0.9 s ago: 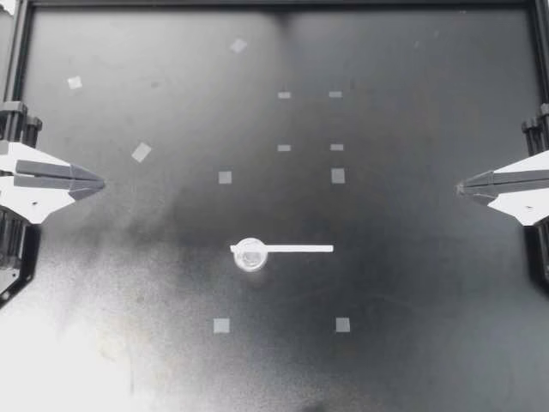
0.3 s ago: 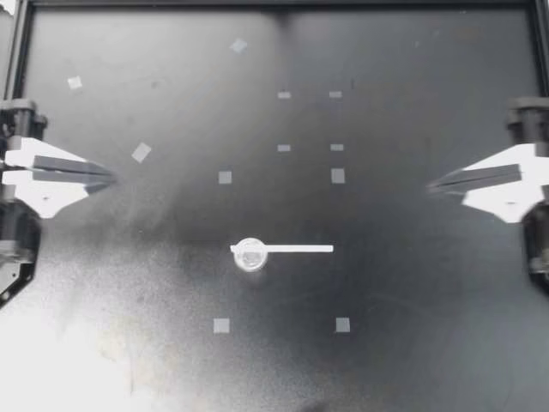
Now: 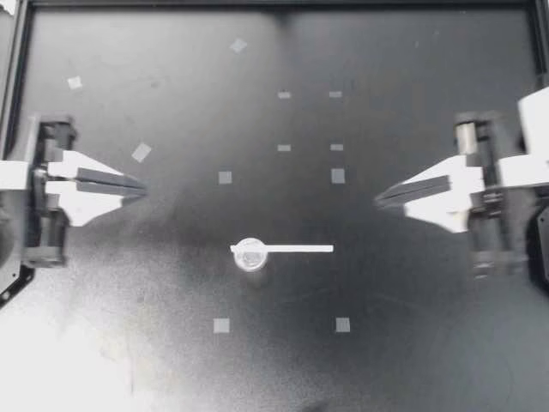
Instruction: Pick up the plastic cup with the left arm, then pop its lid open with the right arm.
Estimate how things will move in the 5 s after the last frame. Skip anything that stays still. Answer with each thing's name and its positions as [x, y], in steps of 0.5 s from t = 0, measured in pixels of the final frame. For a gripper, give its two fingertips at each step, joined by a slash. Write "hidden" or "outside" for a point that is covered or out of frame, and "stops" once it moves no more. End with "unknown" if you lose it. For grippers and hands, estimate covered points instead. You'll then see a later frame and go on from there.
robot's left gripper: [134, 186]/[134, 186] [161, 194]/[161, 200] [174, 196]/[175, 222] [196, 207]/[197, 241] [212, 226]/[211, 261] [218, 225]/[217, 266] [229, 232]/[228, 272] [237, 233]/[236, 273] [241, 233]/[240, 273] [245, 234]/[244, 273] [245, 244]/[244, 264]
robot's right gripper: [390, 196]/[390, 196] [320, 219]/[320, 219] [284, 228]/[284, 228] [272, 233]/[272, 233] [269, 236]/[269, 236] [264, 237]/[264, 237] [263, 239]/[263, 239] [265, 246]/[265, 246] [274, 248]/[274, 248] stops

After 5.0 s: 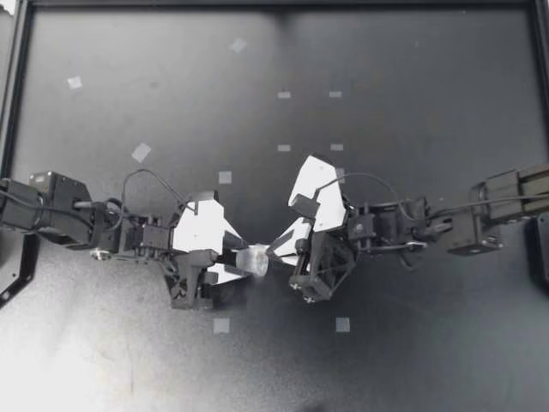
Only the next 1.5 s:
clear plastic cup with lid: [252, 260] [260, 231] [242, 217] [232, 209]
robot's left gripper: [245, 244]/[244, 264] [251, 217]/[250, 236] [222, 199]/[222, 220] [231, 201]/[231, 222]
robot's right gripper: [273, 247]/[273, 247] [324, 227]/[332, 213] [297, 222]/[272, 226] [392, 182]/[321, 170]

